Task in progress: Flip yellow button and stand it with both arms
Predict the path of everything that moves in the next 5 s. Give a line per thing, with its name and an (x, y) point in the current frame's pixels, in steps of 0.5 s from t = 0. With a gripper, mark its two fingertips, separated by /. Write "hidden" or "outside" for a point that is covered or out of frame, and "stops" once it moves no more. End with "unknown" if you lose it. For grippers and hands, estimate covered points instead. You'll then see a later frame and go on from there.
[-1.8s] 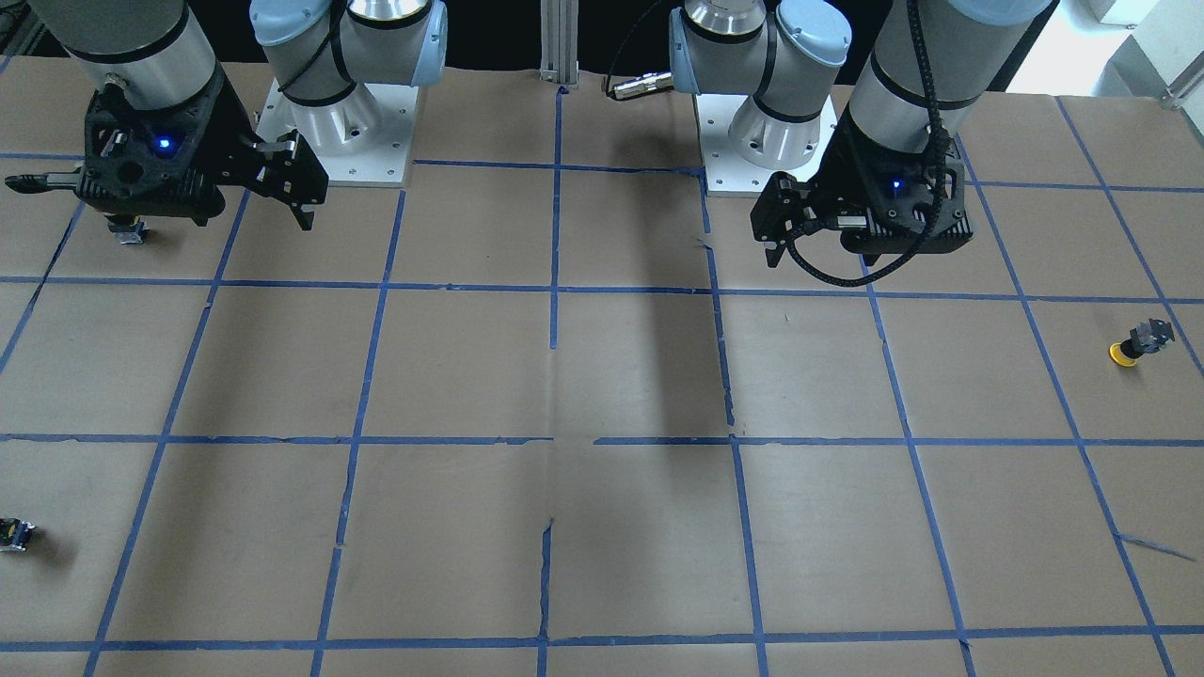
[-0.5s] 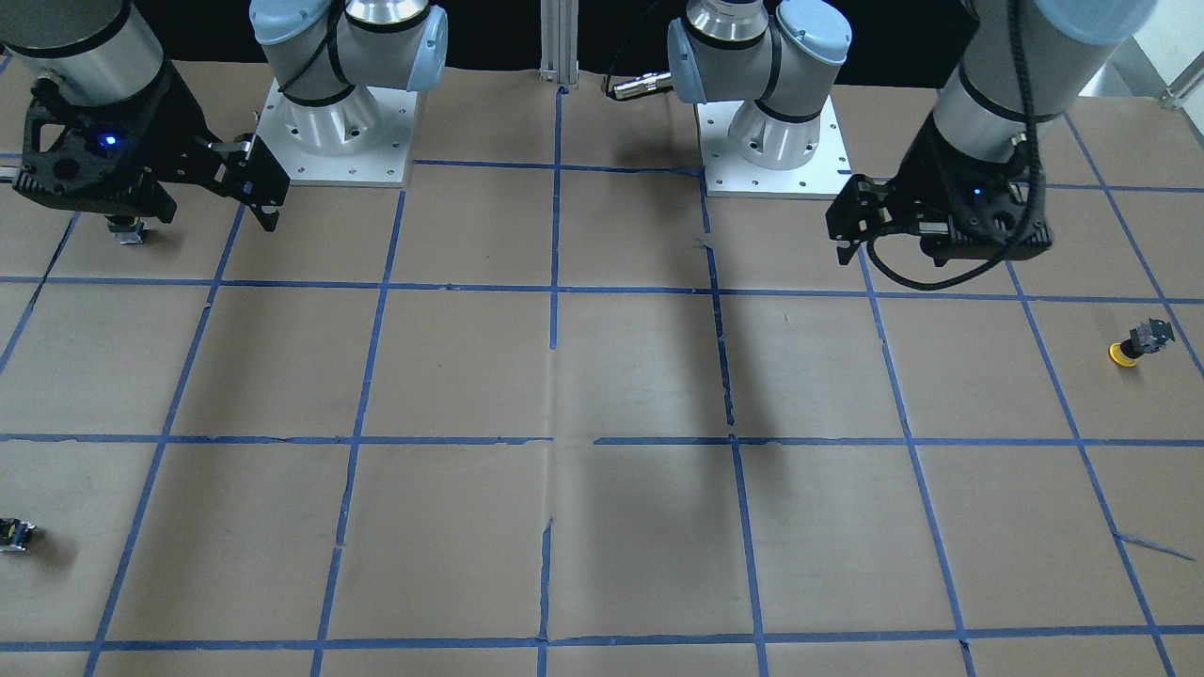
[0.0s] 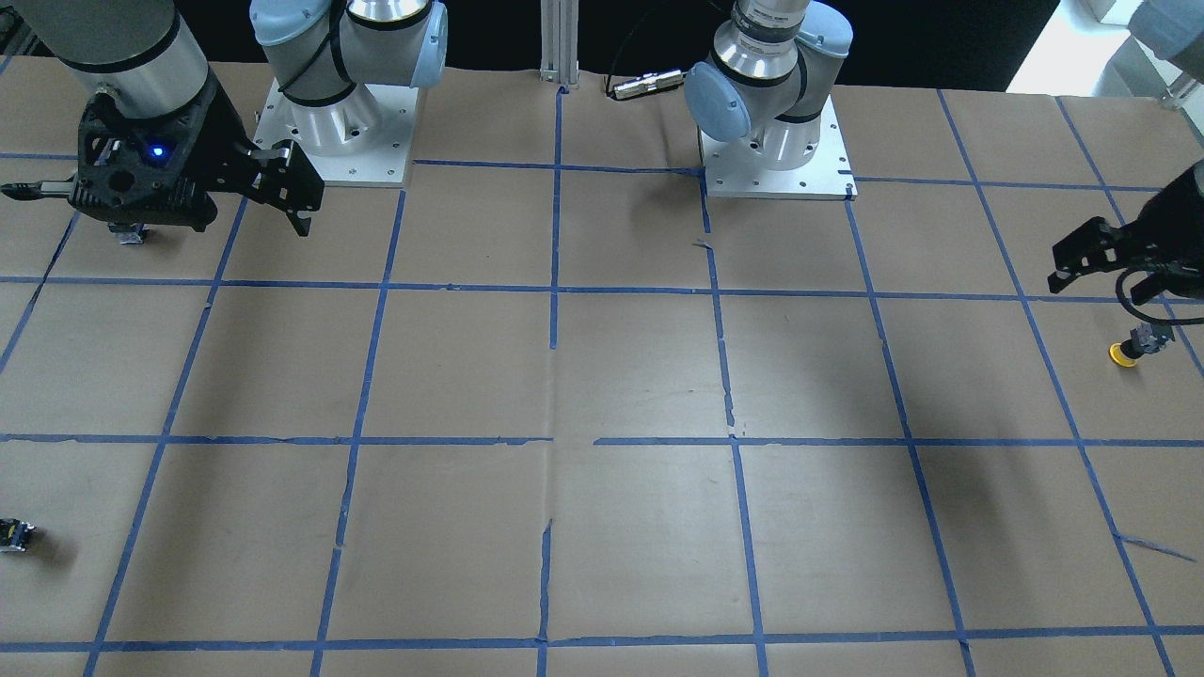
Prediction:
yellow push button: (1140, 344) (1140, 344) (1140, 344) (1140, 344) (1140, 344) (1135, 339) (1129, 333) (1082, 323) (976, 308) (813, 293) (707, 258)
robot's left gripper: (1133, 298)/(1057, 288) outside/(1138, 312) outside/(1153, 325) (1199, 337)/(1136, 328) (1186, 334)/(1128, 325) (1163, 335)/(1133, 330) (1153, 334)/(1132, 330) (1124, 309)/(1102, 301) (973, 295)/(955, 281) (829, 286)/(819, 268) (699, 258)/(694, 238)
robot's right gripper: (302, 228)/(208, 223) (302, 229)/(209, 224) (304, 229)/(211, 224) (304, 228)/(211, 224) (305, 229)/(212, 224) (305, 229)/(212, 225) (306, 231)/(213, 227) (312, 241)/(221, 242) (314, 279)/(248, 272) (288, 292)/(282, 250) (296, 285)/(323, 214)

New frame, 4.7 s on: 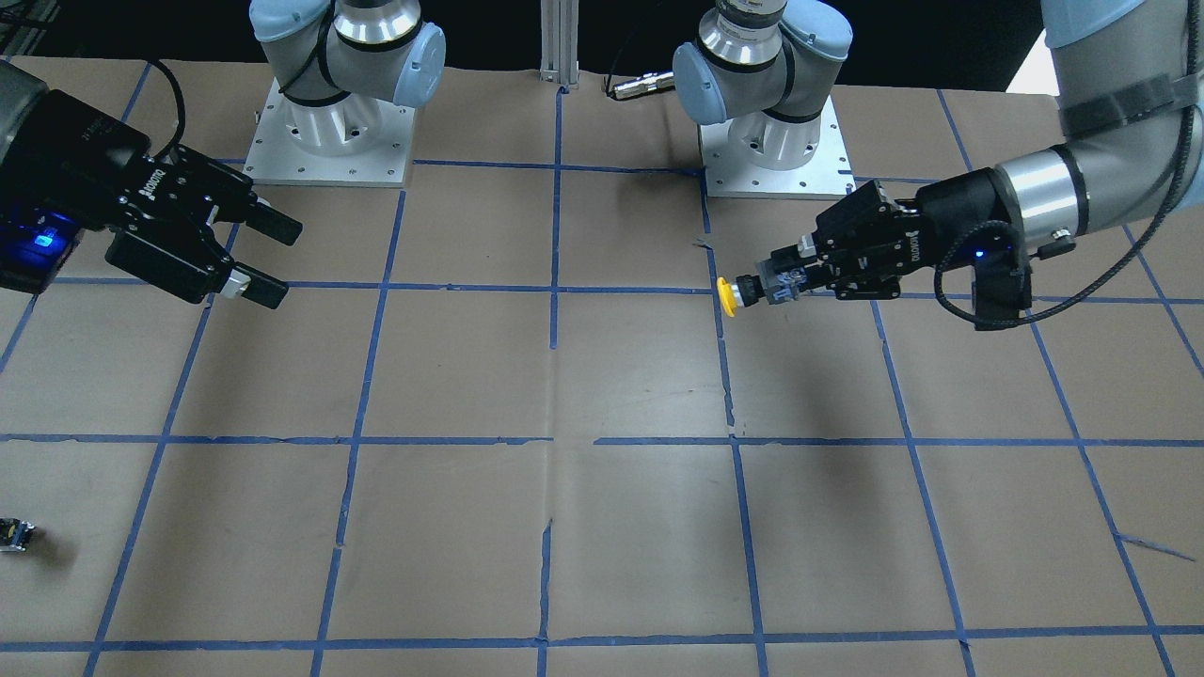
yellow push button: (760, 288) (682, 243) (604, 199) (526, 155) (521, 151) (517, 148) (515, 147) (515, 147) (496, 155) (437, 182) (377, 209)
robot's left gripper: (784, 283)/(776, 264) (654, 232)/(650, 212) (572, 175)/(568, 153) (546, 157)/(541, 132) (541, 152)/(535, 127) (540, 150)/(534, 124) (540, 152)/(535, 127) (539, 150)/(534, 125) (540, 152)/(534, 127) (558, 165)/(543, 107) (636, 220)/(598, 173)
robot's right gripper: (284, 293)/(298, 237) (308, 276)/(336, 203) (357, 232)/(381, 159) (418, 190)/(428, 120) (471, 172)/(471, 104) (480, 179)/(479, 109) (485, 180)/(485, 114) (490, 183)/(489, 126) (496, 174)/(496, 142) (487, 178)/(488, 145) (363, 224)/(371, 193)

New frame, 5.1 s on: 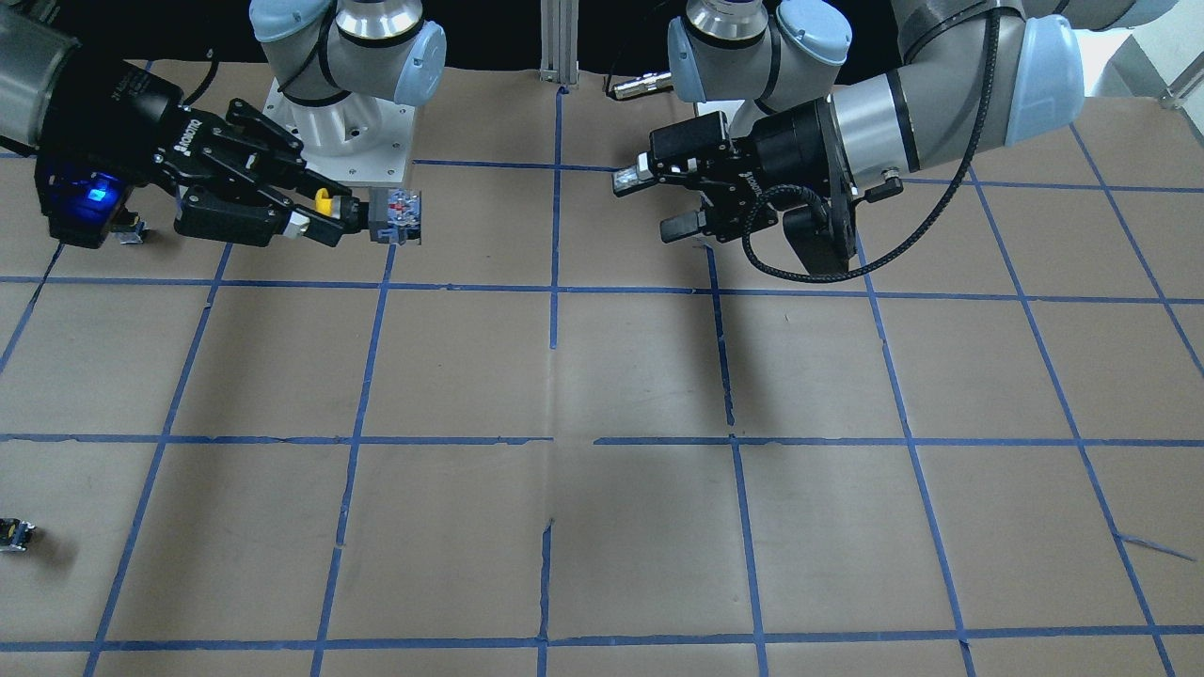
yellow push button: (369, 213) (241, 263) (114, 313) (56, 343) (57, 354) (59, 365) (65, 368) (73, 364) stops
robot's left gripper: (654, 229)/(611, 186) (808, 292)/(732, 274) (864, 313)/(775, 319) (844, 280)/(761, 284) (857, 268)/(773, 269) stops
robot's right gripper: (342, 232)/(348, 202) (206, 262)/(193, 243) (88, 314)/(61, 303) (55, 346)/(20, 342) (56, 355)/(22, 354) (61, 368)/(26, 369) (84, 365)/(50, 366) (83, 359)/(47, 359) (93, 351)/(24, 351) (49, 323)/outside (26, 268)/outside

